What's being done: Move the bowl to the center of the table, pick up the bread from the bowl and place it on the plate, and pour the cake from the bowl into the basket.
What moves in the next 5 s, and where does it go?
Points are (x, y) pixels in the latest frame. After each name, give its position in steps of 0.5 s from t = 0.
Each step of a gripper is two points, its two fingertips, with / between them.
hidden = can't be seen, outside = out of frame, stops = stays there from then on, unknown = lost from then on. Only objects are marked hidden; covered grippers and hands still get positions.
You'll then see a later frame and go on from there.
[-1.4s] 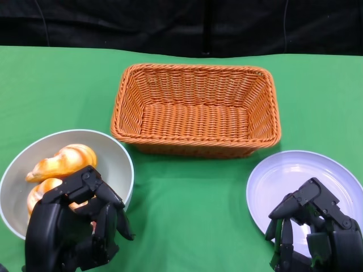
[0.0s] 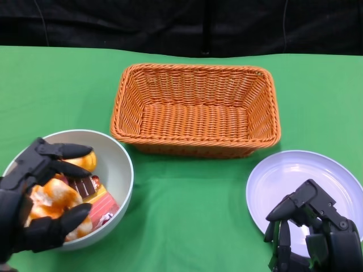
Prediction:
pale blue bowl: (67, 189) (67, 189) (67, 189) (67, 189) (78, 190) (109, 193) (138, 197) (160, 199) (181, 201) (193, 204) (196, 201)
orange ring-shaped bread: (62, 164) (62, 164) (62, 164) (62, 164) (73, 164) (103, 166) (130, 170) (150, 172) (166, 176) (176, 179) (177, 177)
orange ring-shaped bread: (59, 211) (59, 211) (59, 211) (59, 211) (70, 212) (100, 216) (130, 220) (154, 222) (176, 225) (190, 227) (192, 222)
chocolate cake slice: (82, 186) (82, 186) (82, 186) (82, 186) (92, 187) (120, 191) (147, 193) (168, 195) (186, 196) (198, 197) (198, 192)
salmon-pink cake slice: (102, 211) (102, 211) (102, 211) (102, 211) (112, 212) (143, 217) (171, 220) (194, 220) (213, 218) (226, 219) (229, 212)
yellow cake slice: (94, 197) (94, 197) (94, 197) (94, 197) (104, 197) (133, 201) (161, 203) (182, 204) (200, 204) (210, 203) hidden
left gripper: (90, 206)/(92, 149) (63, 211)/(69, 162) (36, 216)/(46, 176) (8, 221)/(23, 189) (21, 175)/(20, 164) (29, 160)/(40, 162) (49, 160)/(67, 168) (81, 165)/(94, 173) (115, 176)/(120, 185) (136, 190)/(137, 188) (147, 203)/(140, 189)
right gripper: (283, 221)/(267, 219) (283, 223)/(266, 221) (283, 226)/(266, 224) (283, 228)/(266, 227) (283, 229)/(266, 228) (283, 228)/(266, 227) (266, 226)/(254, 207) (234, 221)/(228, 181) (204, 208)/(199, 163) (193, 209)/(182, 155) (188, 201)/(175, 150)

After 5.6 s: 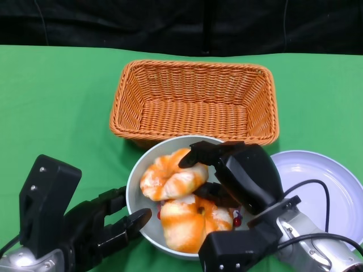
orange ring-shaped bread: (174, 174) (182, 169) (220, 168) (268, 166) (300, 168) (303, 185) (306, 188) (296, 160) (296, 159) stops
orange ring-shaped bread: (196, 219) (206, 222) (201, 219) stops
left gripper: (151, 212)/(138, 189) (149, 211)/(141, 191) (136, 199)/(124, 176) (130, 195)/(116, 156) (131, 193)/(116, 147) (134, 196)/(120, 150) (133, 197)/(118, 151) (130, 198)/(116, 153) (132, 200)/(118, 154) (134, 202)/(120, 155) (136, 204)/(123, 158)
right gripper: (194, 189)/(180, 165) (209, 186)/(186, 163) (246, 186)/(221, 159) (289, 184)/(268, 154) (318, 184)/(301, 151) (317, 198)/(301, 162) (324, 195)/(302, 159) (274, 198)/(288, 117) (235, 213)/(235, 133) (195, 229)/(181, 150) (189, 232)/(172, 179)

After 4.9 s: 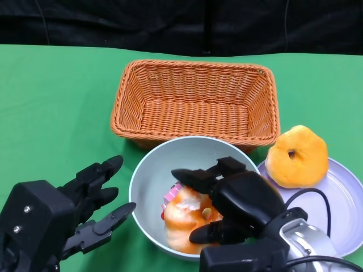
orange ring-shaped bread: (201, 218) (203, 215) (218, 186) (259, 153) (309, 157) (321, 183) (316, 186) stops
salmon-pink cake slice: hidden hidden (230, 191) (232, 197) stops
left gripper: (136, 204)/(123, 158) (137, 204)/(124, 158) (138, 204)/(125, 157) (138, 203)/(125, 157) (138, 203)/(125, 156) (138, 203)/(125, 156) (138, 203)/(124, 156) (135, 204)/(124, 153) (134, 220)/(140, 153) (122, 242)/(164, 184) (128, 231)/(172, 213)
right gripper: (190, 237)/(172, 172) (190, 211)/(177, 195) (209, 187)/(201, 170) (258, 157)/(251, 134) (302, 161)/(294, 139) (307, 190)/(301, 162) (302, 189)/(306, 135) (291, 186)/(305, 113) (269, 200)/(293, 114) (282, 202)/(292, 138) (301, 209)/(289, 193)

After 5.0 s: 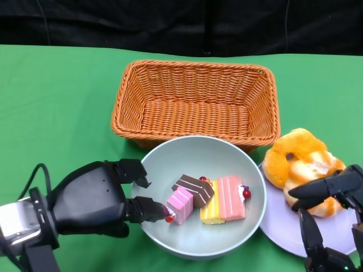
pale blue bowl: (198, 198) (198, 195) (212, 192) (196, 165) (198, 136) (211, 106) (208, 85) (183, 79) (175, 73) (181, 66) (188, 78)
chocolate cake slice: (193, 191) (196, 188) (201, 184) (183, 162) hidden hidden hidden hidden hidden hidden hidden
salmon-pink cake slice: (233, 198) (234, 194) (246, 188) (230, 158) hidden hidden hidden hidden hidden hidden hidden
yellow cake slice: (212, 202) (214, 199) (226, 196) (212, 172) hidden hidden hidden hidden hidden hidden hidden
bright pink cake slice: (179, 205) (181, 205) (195, 203) (180, 182) hidden hidden hidden hidden hidden (168, 125) hidden
left gripper: (128, 231)/(172, 213) (142, 224)/(173, 217) (155, 227)/(183, 223) (149, 216)/(173, 195) (162, 192)/(174, 156) (190, 158)/(184, 108) (198, 125)/(181, 77) (174, 93)/(157, 73) (157, 81)/(148, 69) (154, 83)/(150, 67) (167, 114)/(154, 74)
right gripper: (301, 209)/(289, 193) (305, 209)/(292, 196) (308, 207)/(296, 193) (304, 212)/(294, 198) (298, 220)/(288, 207) (290, 229)/(279, 219) (285, 235)/(273, 226) (285, 238)/(272, 229) stops

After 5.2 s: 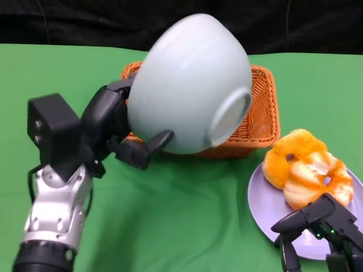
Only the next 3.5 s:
pale blue bowl: (189, 86) (195, 155) (182, 188) (173, 193) (177, 197) stops
left gripper: (172, 133)/(155, 79) (157, 202)/(178, 146) (139, 232)/(168, 212) (135, 243)/(163, 229) (141, 262)/(187, 218) (137, 255)/(170, 226) (132, 247)/(154, 233) (129, 240)/(141, 239)
right gripper: (284, 237)/(271, 228) (285, 234)/(274, 224) (288, 232)/(277, 221) (288, 228)/(279, 216) (280, 226)/(270, 209) (277, 231)/(265, 220) (274, 235)/(260, 230) (272, 239)/(256, 239)

